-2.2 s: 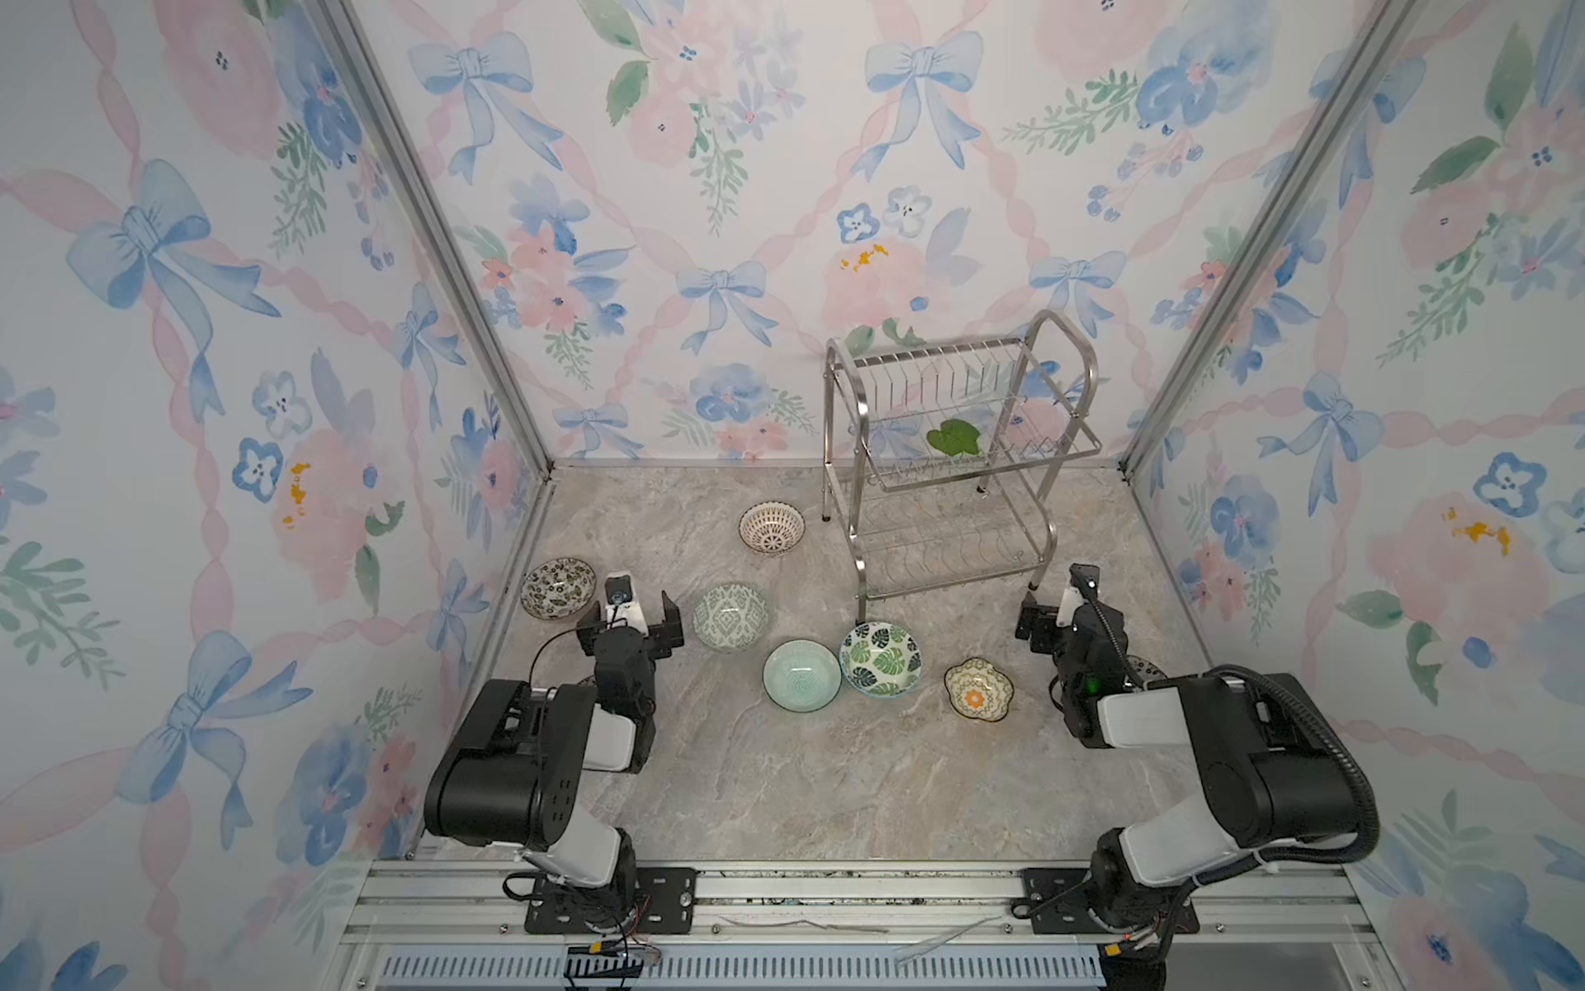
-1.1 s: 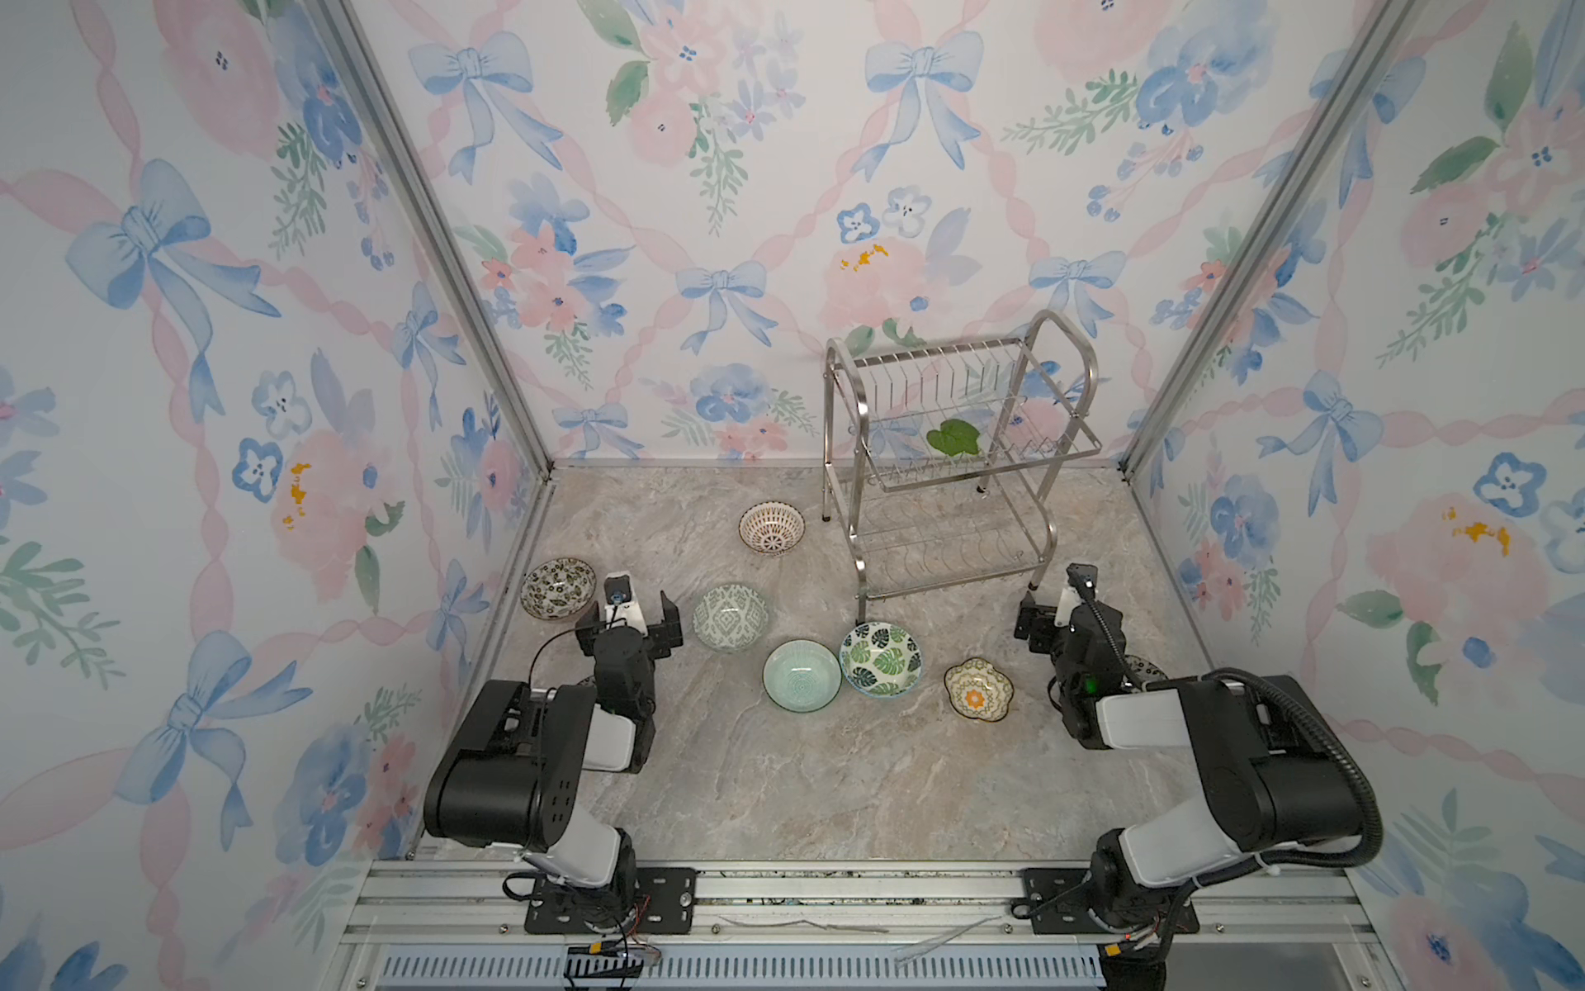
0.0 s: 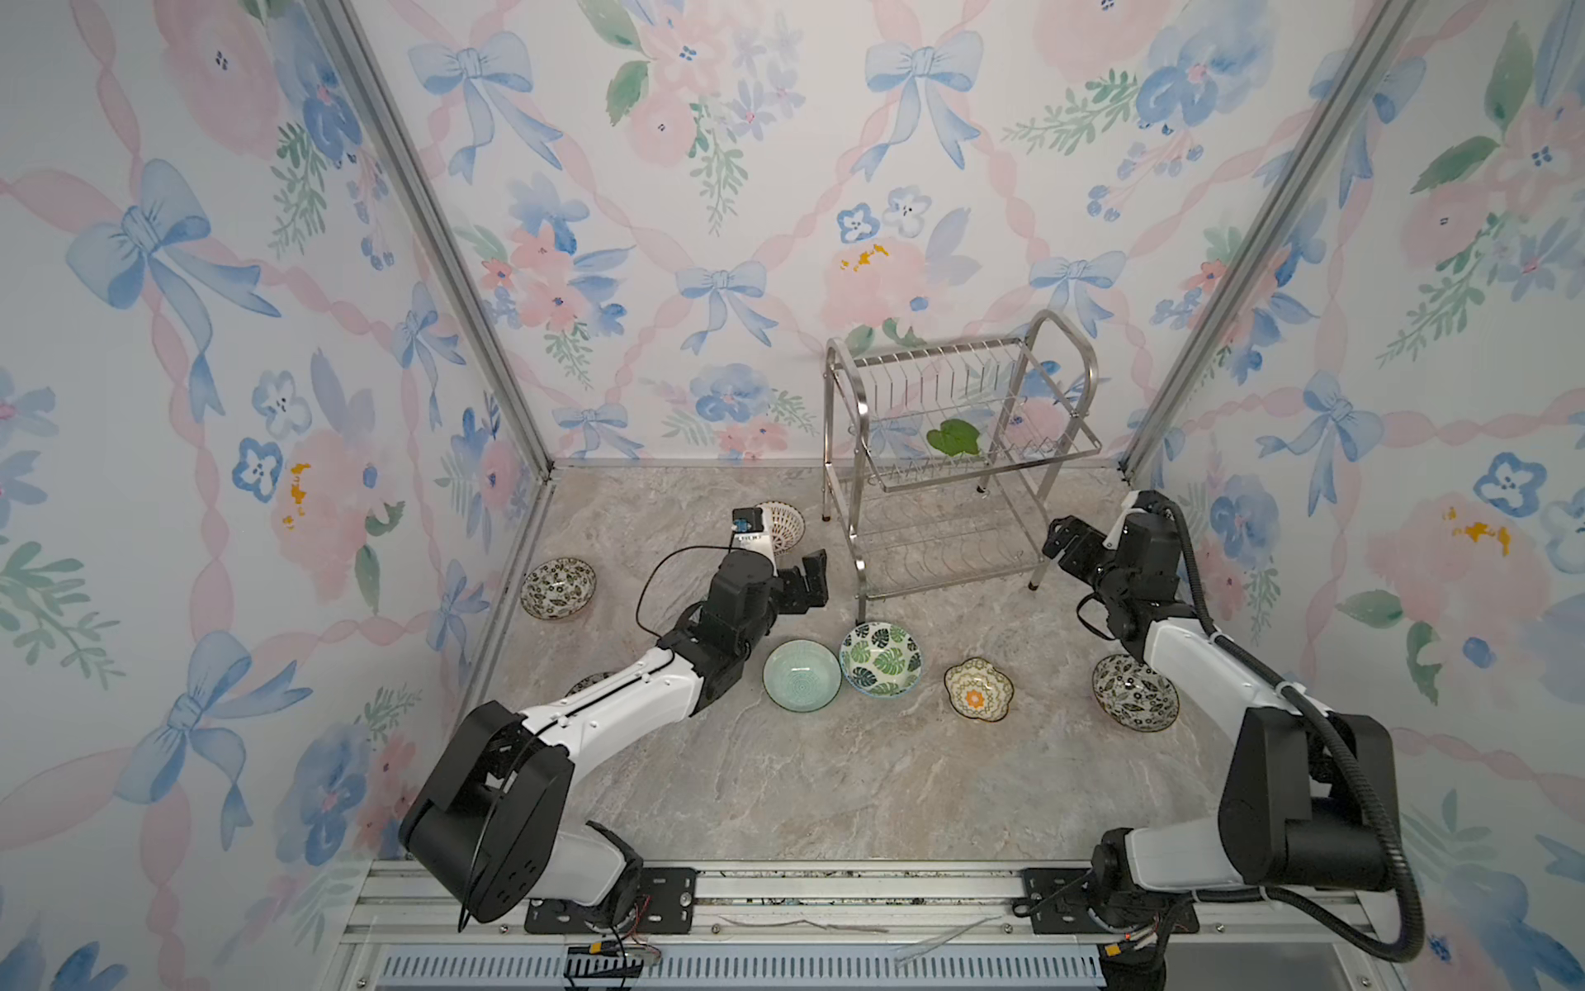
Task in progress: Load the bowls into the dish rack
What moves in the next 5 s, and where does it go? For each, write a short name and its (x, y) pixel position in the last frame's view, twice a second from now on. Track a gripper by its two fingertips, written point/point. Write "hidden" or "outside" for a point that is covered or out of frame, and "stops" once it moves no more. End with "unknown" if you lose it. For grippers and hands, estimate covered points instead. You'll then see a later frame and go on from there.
metal dish rack: (951, 461) (948, 462) (940, 465) (934, 468) (935, 468) (945, 466) (967, 462) (986, 456) (986, 441) (962, 450) (948, 457)
robot's right gripper: (1053, 524)/(1101, 553) (1013, 506)/(1057, 529) (988, 524)/(1035, 544) (997, 546)/(1045, 564) (1011, 552)/(1037, 560) (1028, 555)/(1049, 562) (1047, 567)/(1061, 573) (1046, 571)/(1057, 577) (1032, 564)/(1041, 567) (1015, 576)/(1024, 578) (1014, 574)/(1023, 574)

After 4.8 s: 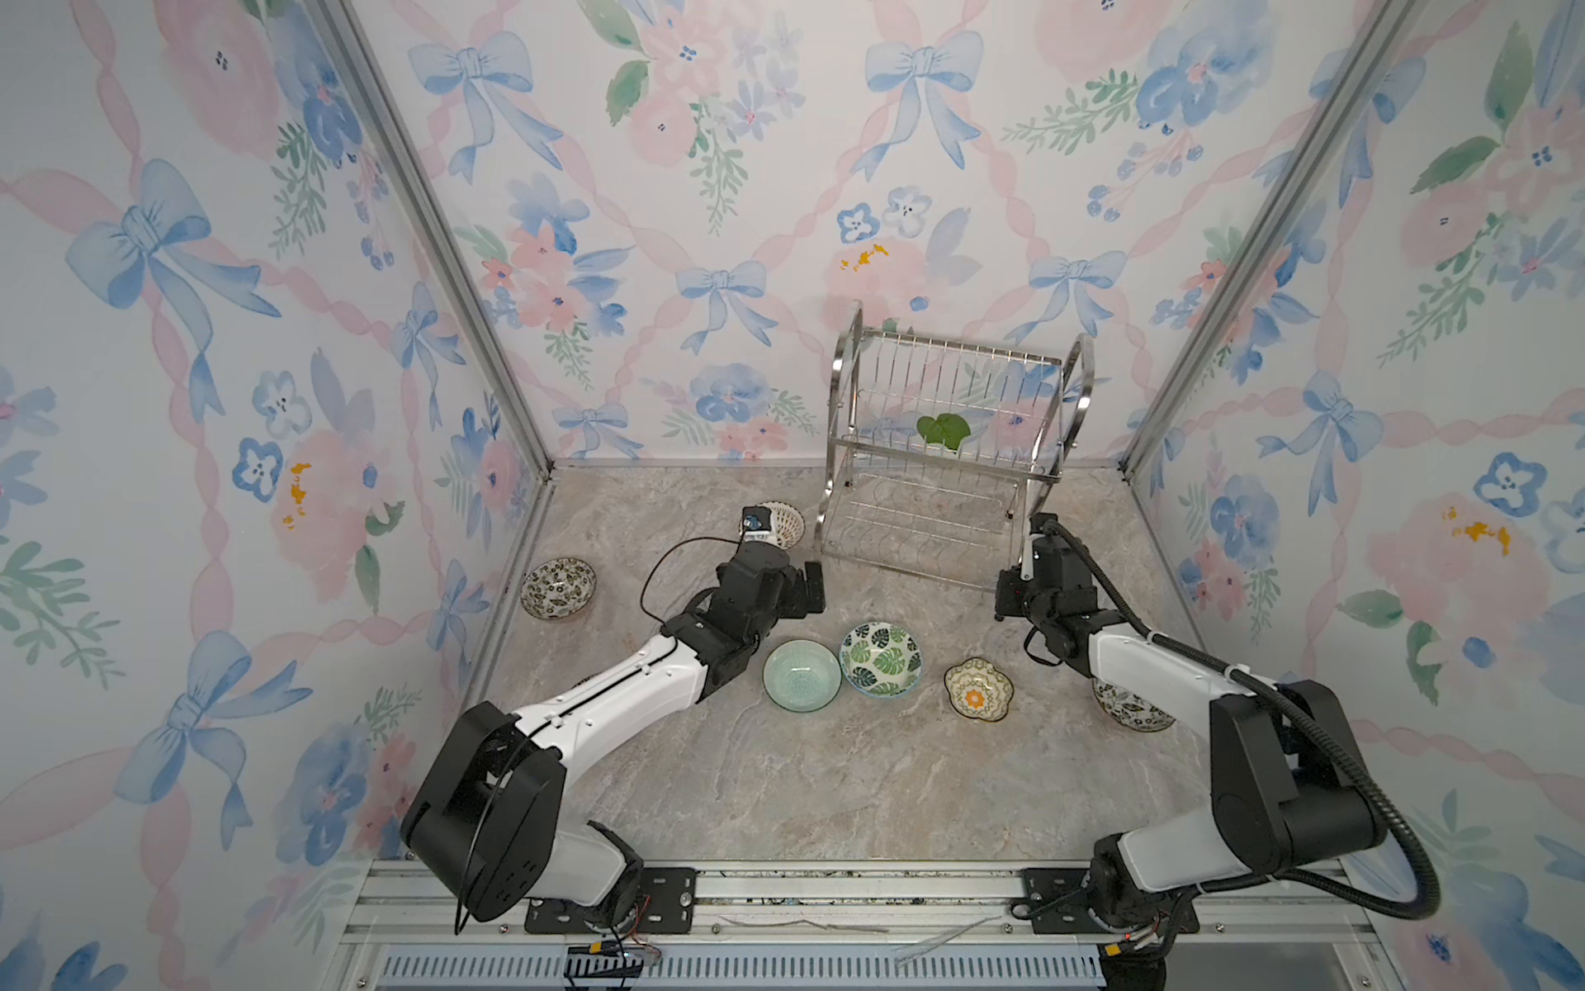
robot's left gripper: (758, 566)/(819, 566) (755, 566)/(817, 565) (757, 560)/(819, 559) (749, 559)/(811, 551) (726, 564)/(787, 554) (673, 609)/(734, 591) (659, 635)/(713, 612) (677, 653)/(730, 629) (692, 666)/(742, 640) (709, 667)/(755, 643) (705, 665)/(742, 635)
robot's right gripper: (1009, 575)/(1017, 576) (1012, 570)/(1021, 570) (1009, 565)/(1018, 564) (1017, 565)/(1028, 564) (1020, 549)/(1071, 548) (961, 576)/(1023, 569) (834, 586)/(890, 560) (781, 661)/(828, 622) (795, 666)/(841, 628) (823, 650)/(870, 616) (786, 656)/(836, 620)

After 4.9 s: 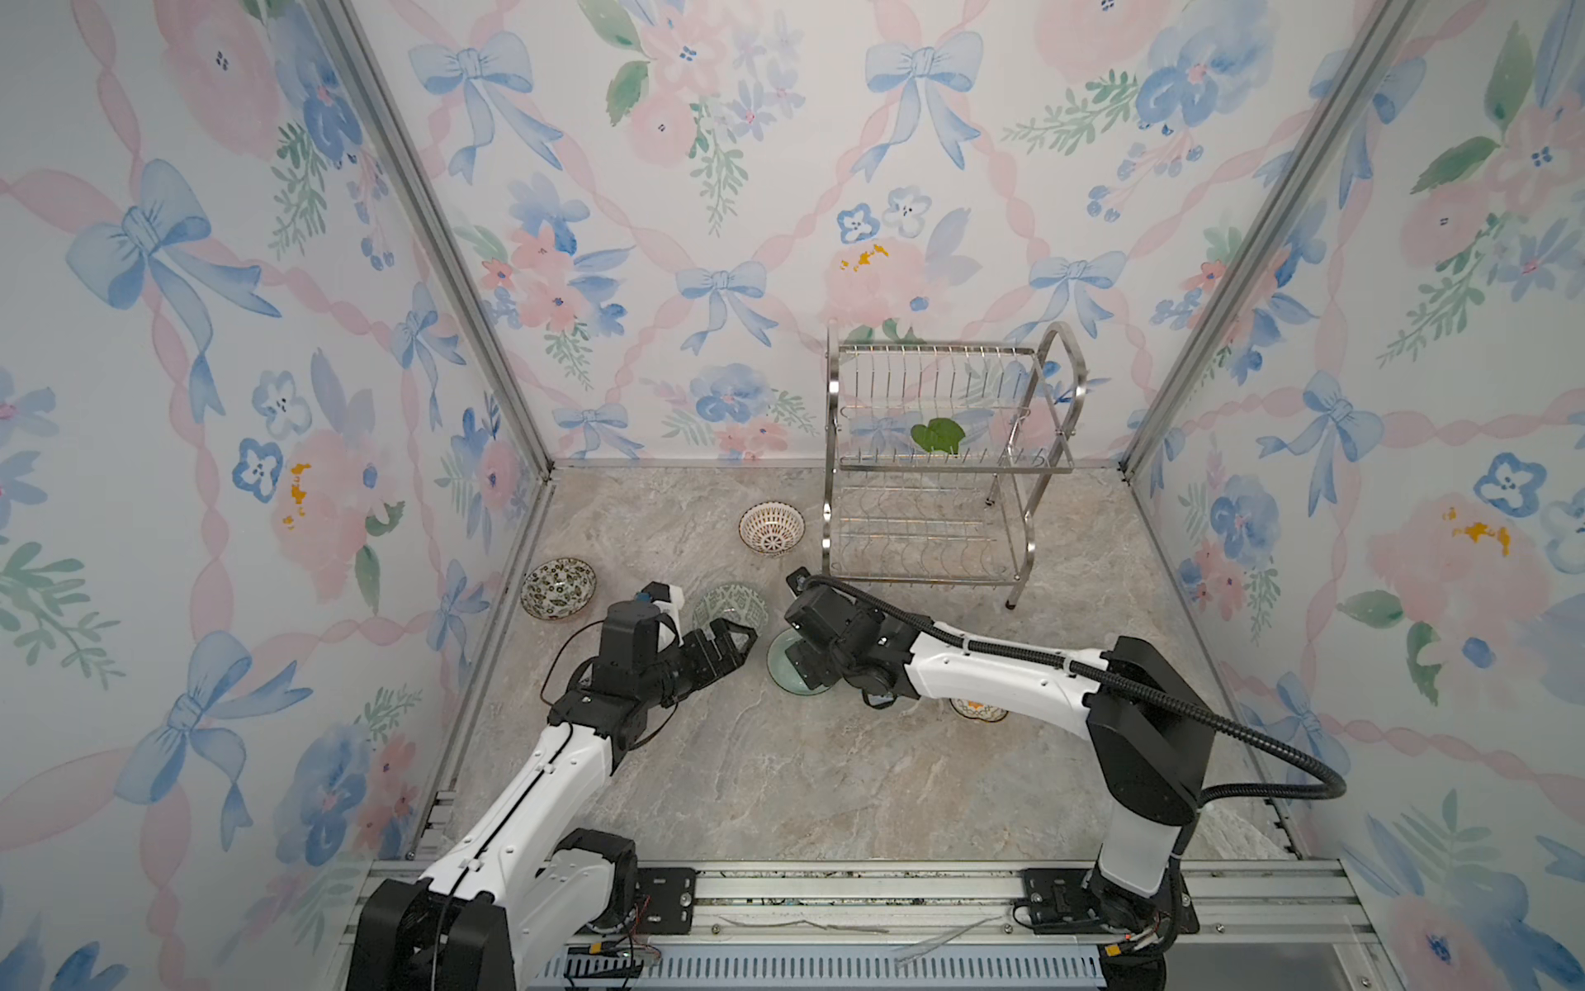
plain mint green bowl: (805, 659) hidden hidden hidden hidden hidden (933, 555) (911, 538) (890, 521) (873, 504) (859, 495)
robot's left gripper: (713, 661)/(754, 635) (695, 674)/(723, 640) (693, 675)/(721, 640) (692, 674)/(720, 640) (709, 652)/(746, 626) (754, 607)/(799, 589) (790, 570)/(838, 557) (798, 563)/(846, 550) stops
robot's right gripper: (803, 651)/(853, 615) (755, 688)/(801, 655) (757, 688)/(780, 671) (761, 669)/(765, 665) (779, 672)/(783, 669) (891, 594)/(894, 593) (920, 549)/(923, 550) (904, 527)/(906, 528) (887, 500)/(888, 501) (872, 487)/(873, 489) (864, 472)/(865, 474)

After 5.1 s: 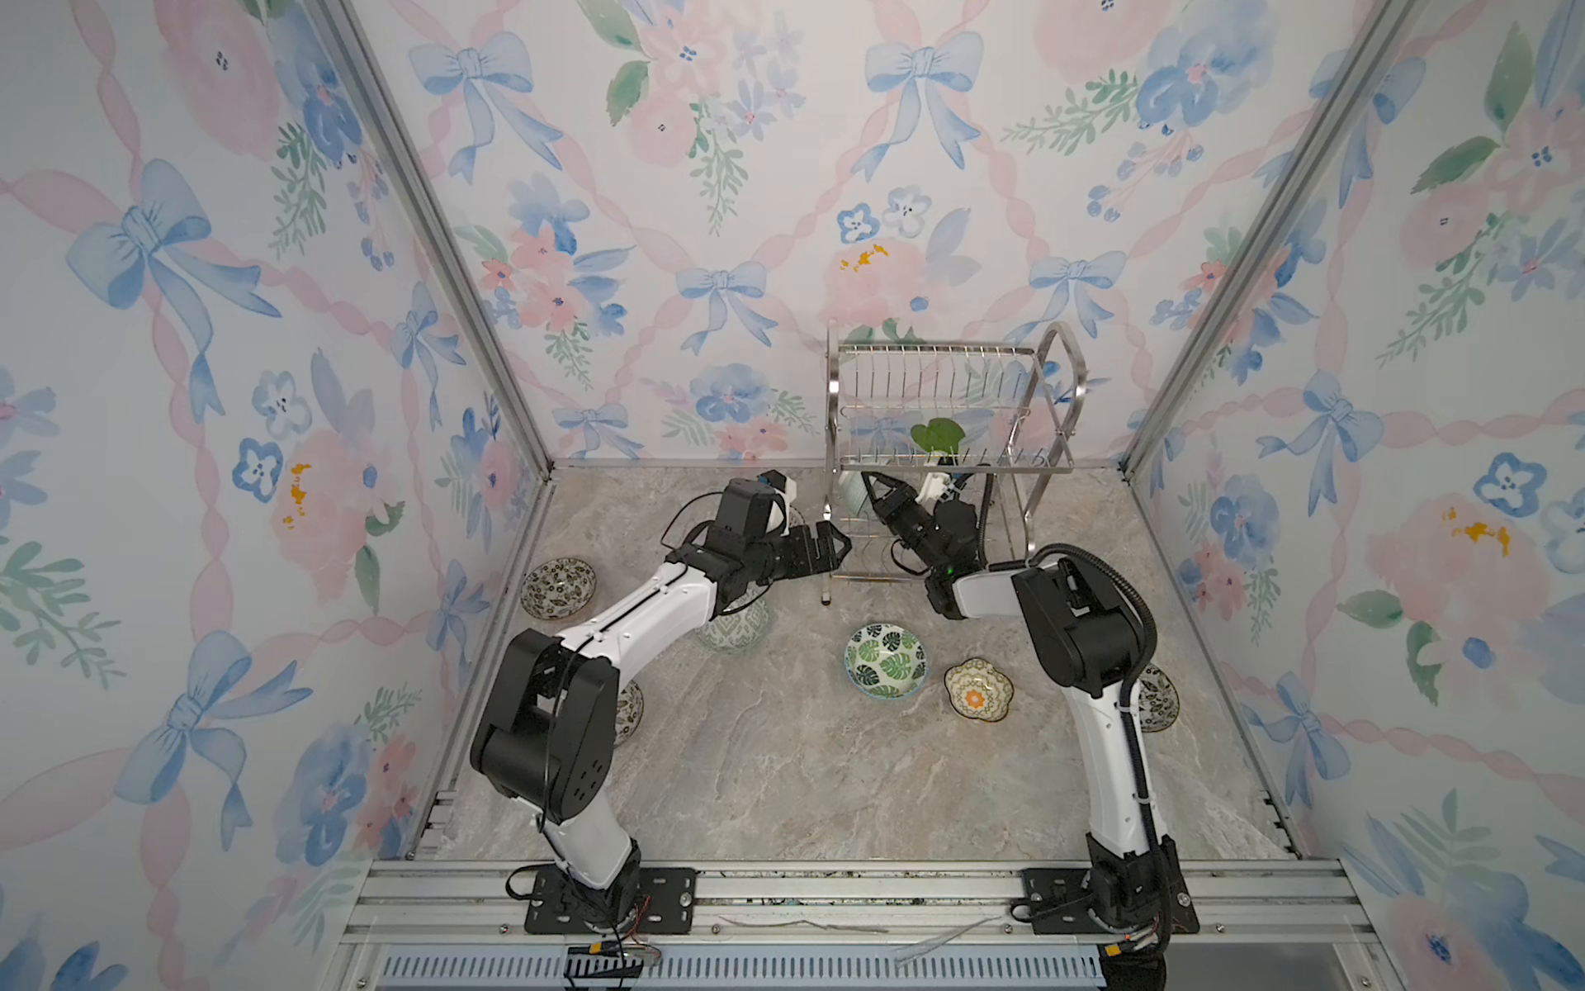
robot's right gripper: (863, 471)/(864, 472) (860, 466)/(860, 468) (853, 467)/(854, 468) (854, 468)/(855, 470) (853, 470)/(855, 472) (855, 469)/(859, 474) (857, 473)/(863, 479) (860, 473)/(865, 479) (862, 480)/(868, 486) (869, 489)/(875, 496) (875, 504)/(883, 510)

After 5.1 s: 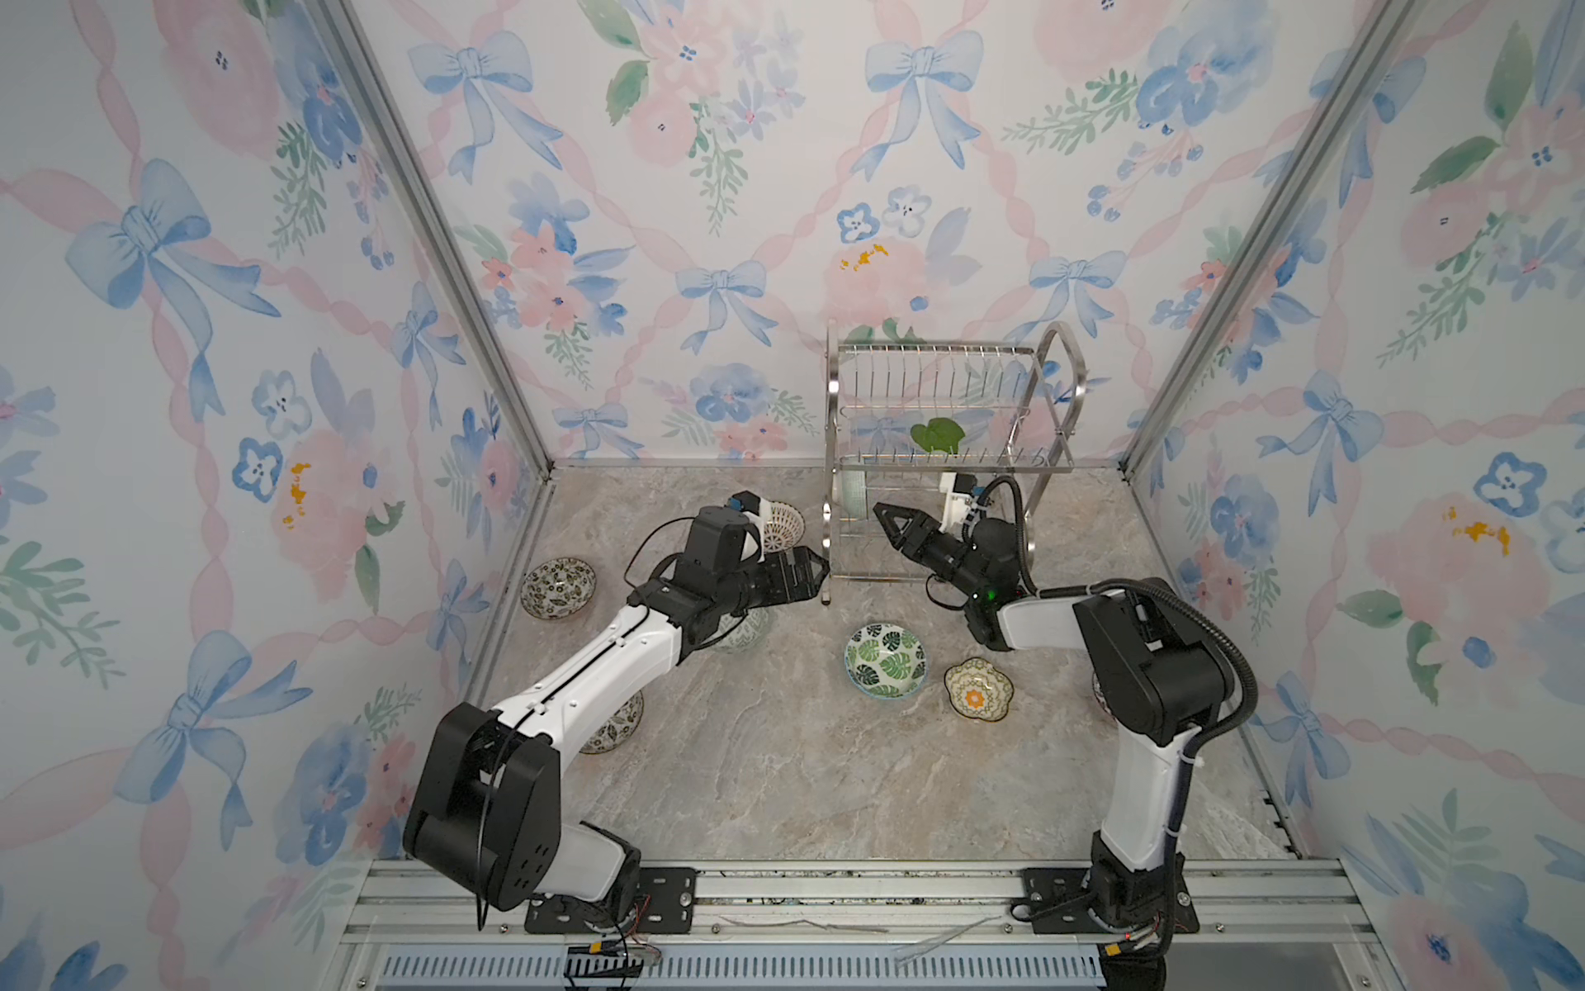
green leaf-patterned bowl: (884, 657) (884, 657) (884, 657) (884, 657) (884, 657) hidden hidden hidden (903, 606) (919, 548) (909, 524)
robot's left gripper: (777, 576)/(828, 567) (769, 594)/(820, 585) (763, 637)/(813, 631) (773, 661)/(817, 655) (747, 666)/(786, 650) (747, 665)/(785, 649) (747, 665)/(786, 648) (752, 660)/(793, 645) (775, 617)/(820, 607) (812, 575)/(860, 566) (817, 553)/(866, 544)
robot's right gripper: (874, 507)/(884, 513) (868, 533)/(885, 536) (854, 578)/(890, 572) (848, 632)/(899, 613) (826, 667)/(867, 647) (843, 679)/(870, 664) (849, 679)/(866, 670) (854, 671)/(858, 668) (881, 604)/(884, 604) (911, 533)/(913, 534) (904, 508)/(905, 509)

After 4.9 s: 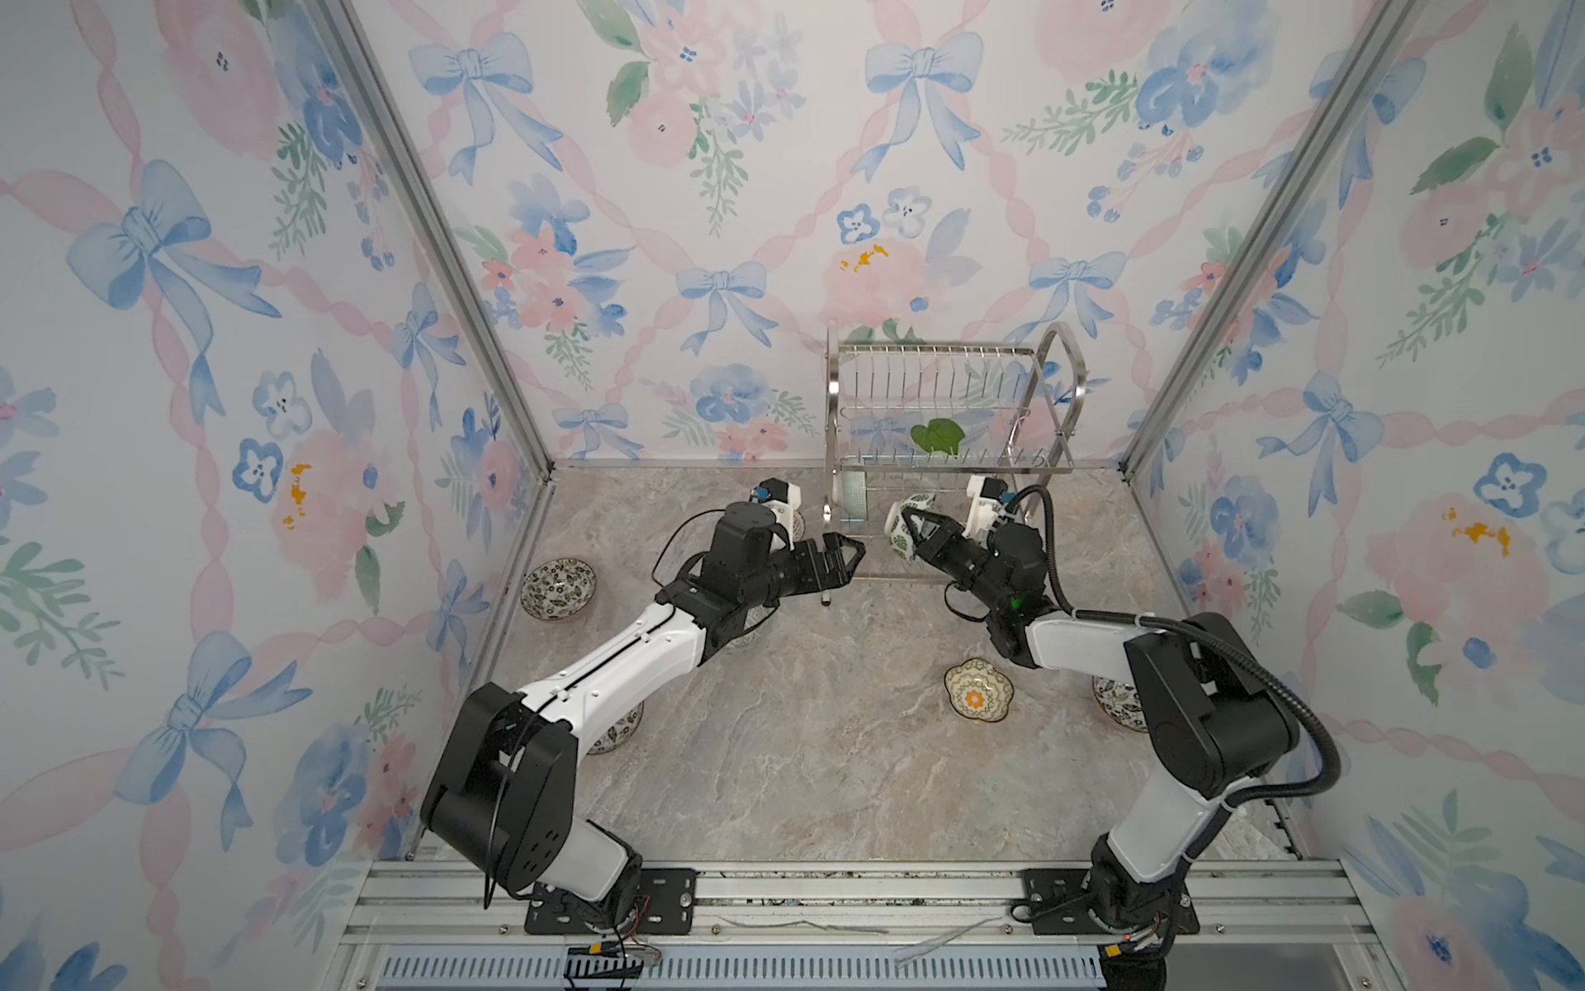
green leaf-patterned bowl: (911, 528) (901, 512) (892, 495) stops
robot's right gripper: (906, 510)/(908, 511) (899, 483)/(900, 484) (896, 473)/(897, 475) (893, 467)/(894, 469) (889, 462)/(890, 464) (885, 458)/(885, 460) (876, 464)/(877, 465) (878, 470)/(879, 472) stops

